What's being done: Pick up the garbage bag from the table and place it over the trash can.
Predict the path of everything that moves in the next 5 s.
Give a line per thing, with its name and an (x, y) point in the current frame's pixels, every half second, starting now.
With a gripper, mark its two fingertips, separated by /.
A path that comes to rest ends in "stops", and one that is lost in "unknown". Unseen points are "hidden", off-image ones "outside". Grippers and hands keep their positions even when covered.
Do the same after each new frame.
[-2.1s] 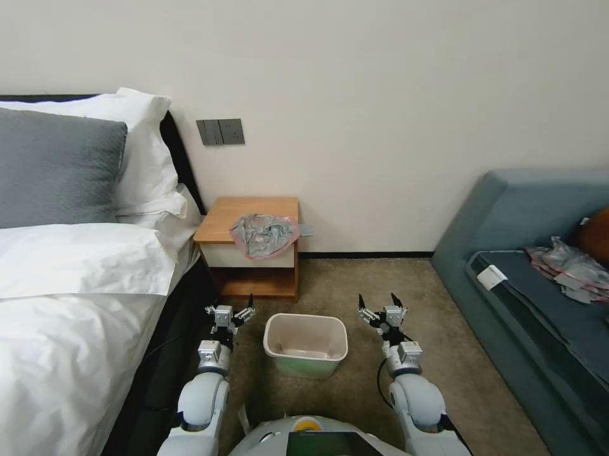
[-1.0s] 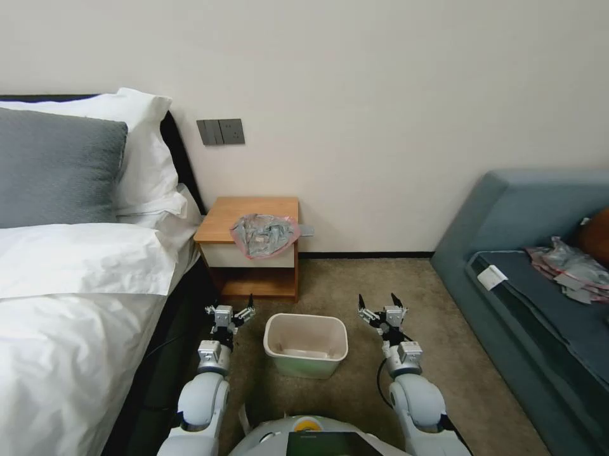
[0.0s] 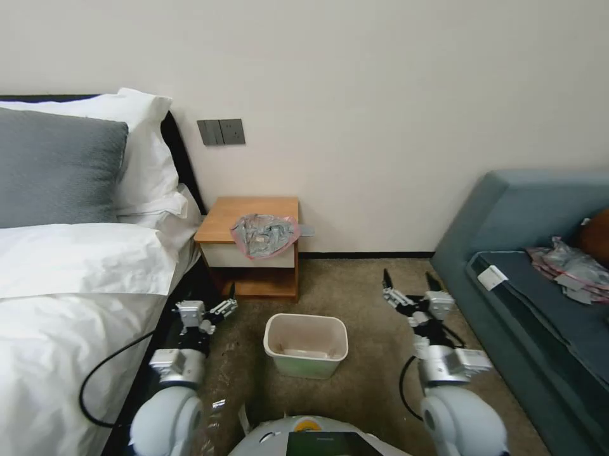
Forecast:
gray garbage bag with red rim: (265, 235) (265, 235) (265, 235) (265, 235) (265, 235) (265, 235) (265, 235) (266, 235) (267, 238) (269, 261) (272, 307)
robot's left gripper: (196, 284)/(233, 282) (183, 283)/(225, 281) (181, 283)/(223, 280) (179, 282)/(219, 279) (182, 284)/(222, 281) (181, 285)/(221, 282) (181, 286)/(221, 283) (180, 286)/(220, 282) (181, 286)/(221, 283) (182, 282)/(222, 280) (184, 277)/(224, 275)
robot's right gripper: (427, 272)/(386, 269) (426, 278)/(386, 273) (396, 271)/(375, 255) (355, 256)/(357, 234) (331, 241)/(332, 221) (317, 240)/(316, 221) (310, 238)/(308, 219) (305, 231)/(304, 223) (306, 227)/(306, 227) (307, 237)/(307, 237) (296, 276)/(296, 276)

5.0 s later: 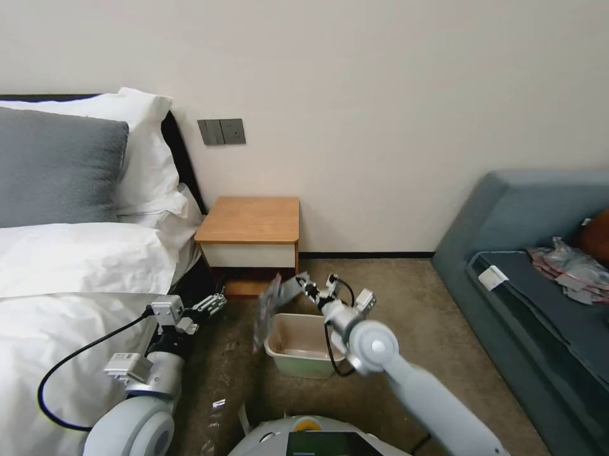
gray garbage bag with red rim: (272, 307) (273, 332) (276, 345) (276, 348) (276, 347) (279, 344) (280, 344) (282, 345) (285, 346) (292, 346) (296, 344)
robot's left gripper: (184, 277)/(224, 275) (183, 276)/(223, 274) (182, 276)/(222, 273) (184, 275)/(223, 272) (184, 274)/(225, 273) (200, 282)/(238, 283) (241, 303)/(263, 306) (244, 321)/(261, 322) (249, 328)/(265, 329) (257, 328)/(272, 329) (262, 327)/(276, 329)
robot's right gripper: (296, 276)/(296, 276) (305, 296)/(305, 296) (314, 313)/(314, 313) (319, 320)/(312, 317) (339, 321)/(318, 310) (360, 313)/(336, 297) (371, 303)/(348, 287) (369, 307)/(346, 292) (365, 308)/(341, 294) (364, 311)/(340, 297) (361, 313)/(336, 299)

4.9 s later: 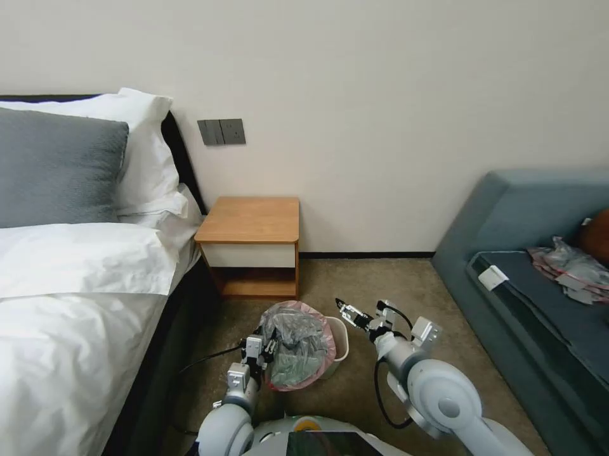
gray garbage bag with red rim: (296, 345) (297, 342) (298, 341) (299, 340) (298, 339) (285, 325) (279, 316) (278, 317) (282, 318) (286, 318) (287, 320)
light green trash can: (305, 345) (305, 345) (305, 345) (305, 345) (305, 344) (294, 325) (287, 315) (287, 316) (290, 317) stops
robot's left gripper: (261, 328)/(276, 329) (265, 327)/(276, 328) (267, 328)/(277, 328) (270, 333)/(279, 333) (272, 333)/(273, 333) (257, 311)/(259, 311) (250, 300)/(252, 300) (249, 299)/(251, 299) (251, 299)/(252, 299) (256, 298)/(257, 298) (256, 301)/(258, 301)
robot's right gripper: (361, 313)/(337, 299) (358, 314)/(334, 301) (355, 313)/(330, 302) (356, 313)/(331, 302) (357, 309)/(332, 298) (347, 283)/(321, 281) (328, 287)/(301, 302) (314, 298)/(287, 310) (318, 297)/(291, 304) (318, 296)/(292, 302) (311, 296)/(297, 299)

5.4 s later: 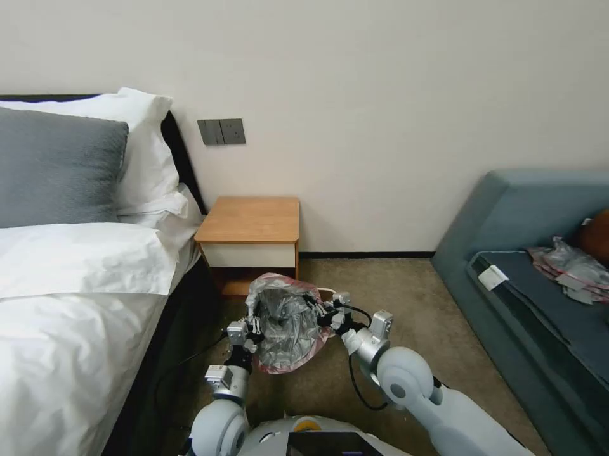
gray garbage bag with red rim: (287, 321) (293, 316) (297, 311) (299, 304) (297, 302) (289, 297) (281, 291) (276, 290) stops
light green trash can: (294, 318) (299, 320) (302, 320) (298, 313) (285, 302) (280, 296) (276, 290) stops
robot's left gripper: (257, 301)/(258, 301) (256, 305)/(257, 305) (263, 305)/(264, 305) (260, 301)/(262, 301) (252, 294)/(253, 294) (245, 291)/(246, 290) (238, 282)/(239, 282) (230, 287)/(231, 286) (228, 294)/(229, 293) (232, 295)/(233, 294) (235, 295)/(236, 294)
robot's right gripper: (306, 296)/(303, 296) (303, 292)/(303, 292) (317, 271)/(317, 271) (333, 268)/(333, 268) (337, 273)/(337, 273) (339, 281)/(328, 279) (347, 293)/(323, 291) (352, 301)/(330, 294) (330, 299)/(321, 285) (326, 290)/(323, 273) (324, 282)/(321, 270)

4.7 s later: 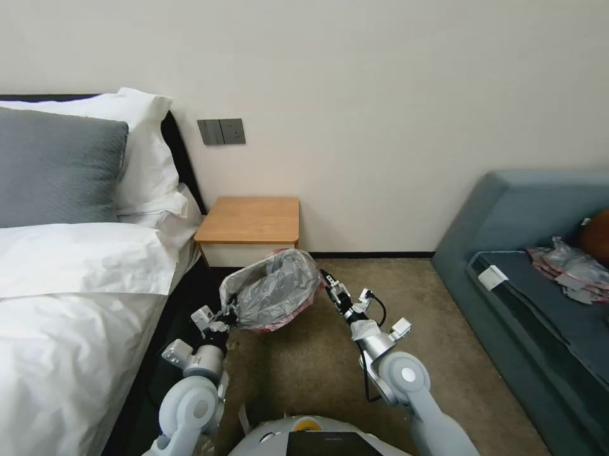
gray garbage bag with red rim: (273, 290) (275, 290) (276, 291) (278, 291) (279, 291) (282, 297) (286, 303) (286, 305) (283, 304) stops
light green trash can: (270, 289) (273, 289) (275, 290) (276, 290) (278, 291) (282, 298) (285, 304) (286, 307) (283, 305) (281, 304) (282, 300)
robot's left gripper: (234, 295)/(235, 294) (236, 295)/(237, 295) (239, 295)/(240, 294) (240, 295)/(241, 294) (240, 295)/(241, 294) (233, 294)/(234, 293) (246, 294)/(247, 294) (258, 296)/(259, 296) (255, 297)/(256, 297) (243, 292)/(244, 292) (245, 288)/(246, 288)
robot's right gripper: (325, 287)/(322, 270) (323, 279)/(321, 271) (322, 274)/(322, 274) (325, 281)/(325, 281) (326, 282)/(326, 282) (348, 291)/(340, 287) (326, 265)/(312, 280) (276, 304)/(274, 308) (266, 306)/(266, 306) (255, 301)/(255, 301) (262, 299)/(262, 299)

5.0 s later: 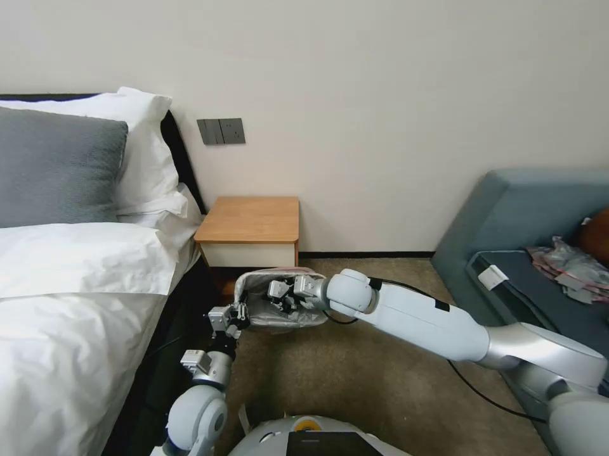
gray garbage bag with red rim: (282, 299) (285, 299) (286, 299) (288, 300) (288, 303) (285, 304) (280, 316) (288, 329) (295, 342) stops
light green trash can: (282, 300) (285, 300) (286, 300) (288, 301) (288, 304) (285, 306) (280, 318) (287, 332) (294, 345) stops
robot's left gripper: (245, 288)/(246, 288) (247, 286)/(248, 286) (249, 286)/(250, 286) (251, 287)/(252, 287) (250, 290)/(252, 290) (248, 294)/(249, 294) (242, 308)/(243, 308) (250, 326)/(251, 326) (258, 334)/(259, 334) (262, 340)/(263, 340) (255, 339)/(265, 337)
robot's right gripper: (262, 299)/(262, 299) (266, 299)/(266, 299) (272, 297)/(272, 297) (276, 297)/(276, 297) (273, 299)/(273, 299) (275, 305)/(275, 305) (308, 265)/(308, 265) (364, 261)/(346, 267) (399, 269)/(361, 276) stops

